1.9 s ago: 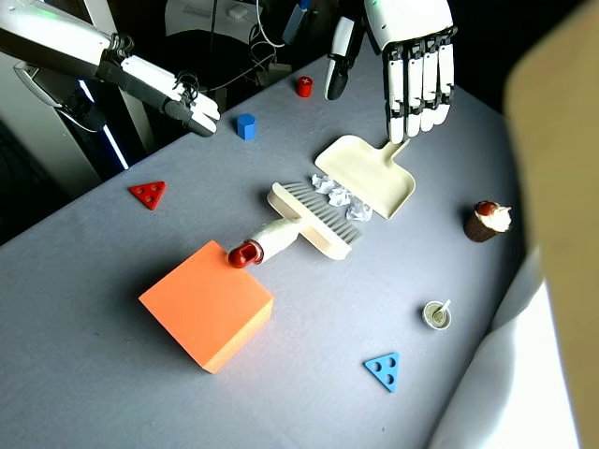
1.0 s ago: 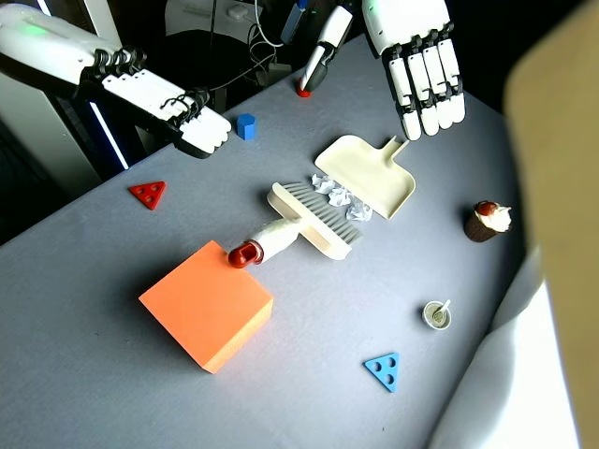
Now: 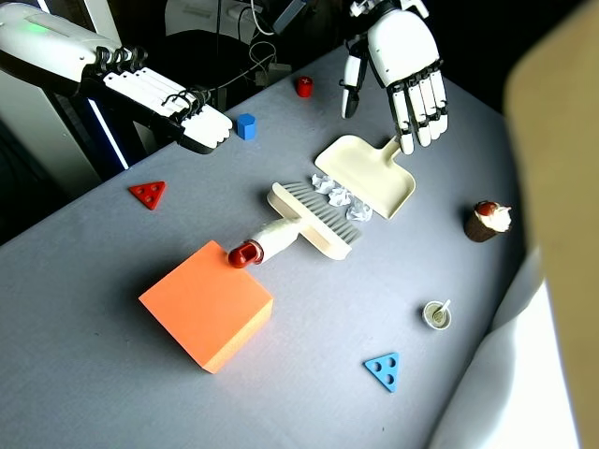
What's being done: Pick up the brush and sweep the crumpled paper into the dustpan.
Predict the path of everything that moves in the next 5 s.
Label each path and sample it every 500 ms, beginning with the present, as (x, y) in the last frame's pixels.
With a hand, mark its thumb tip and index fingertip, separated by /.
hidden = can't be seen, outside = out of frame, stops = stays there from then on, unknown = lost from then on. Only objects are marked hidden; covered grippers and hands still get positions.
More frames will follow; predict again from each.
left robot hand: (131, 117)/(206, 151) (131, 115)/(207, 147) (130, 114)/(206, 145) (130, 114)/(205, 144) (130, 114)/(205, 143) (139, 130)/(216, 146) (154, 156)/(233, 150) (168, 182)/(251, 154) (194, 199)/(268, 185) (218, 214)/(285, 218) (234, 228)/(304, 243)
right robot hand: (346, 116)/(408, 152) (355, 122)/(405, 153) (357, 130)/(409, 159) (360, 136)/(413, 163) (361, 140)/(410, 166) (365, 141)/(406, 165) (374, 141)/(404, 160) (382, 141)/(403, 155) (386, 144)/(405, 158) (387, 148)/(407, 162) (386, 150)/(405, 163)

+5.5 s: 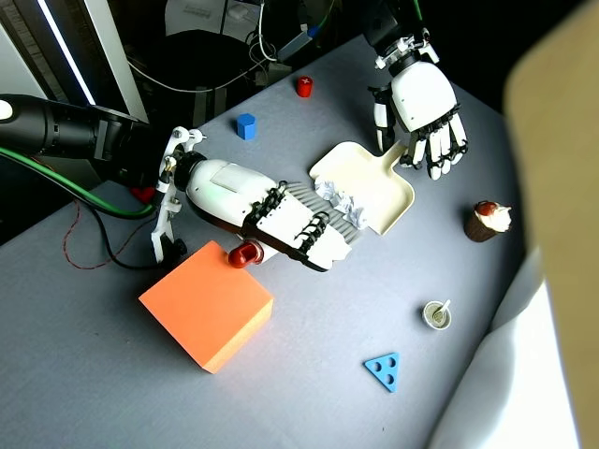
cream brush with red handle tip: (299, 224) (293, 222) (287, 220) (282, 217) (304, 187) (325, 183) (327, 192) (332, 188) (342, 175) (342, 178) (343, 181)
left robot hand: (251, 241)/(322, 268) (254, 253)/(296, 270) (258, 265)/(271, 271) (262, 263)/(256, 260) (303, 229)/(281, 210) (328, 230)/(313, 192) (330, 236)/(325, 197) (335, 228)/(332, 191) (348, 210)/(341, 181) (349, 215)/(340, 185) (349, 219)/(340, 190)

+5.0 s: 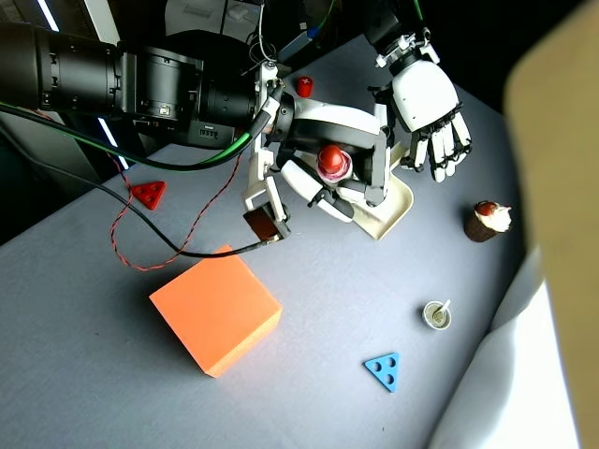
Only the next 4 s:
cream brush with red handle tip: (343, 181) (346, 169) (345, 180) (321, 185) (296, 187) (281, 199) (265, 215) (251, 227) (249, 226)
left robot hand: (349, 219)/(340, 190) (354, 203)/(344, 177) (350, 217)/(337, 191) (322, 226)/(305, 198) (294, 227)/(276, 196) (267, 221)/(274, 202) (233, 210)/(280, 215) (197, 193)/(285, 215) (154, 150)/(285, 165)
right robot hand: (385, 153)/(404, 166) (384, 153)/(404, 166) (384, 153)/(403, 166) (384, 153)/(403, 166) (384, 152)/(404, 165) (388, 146)/(422, 165) (394, 139)/(452, 165) (396, 131)/(472, 164) (378, 122)/(453, 158)

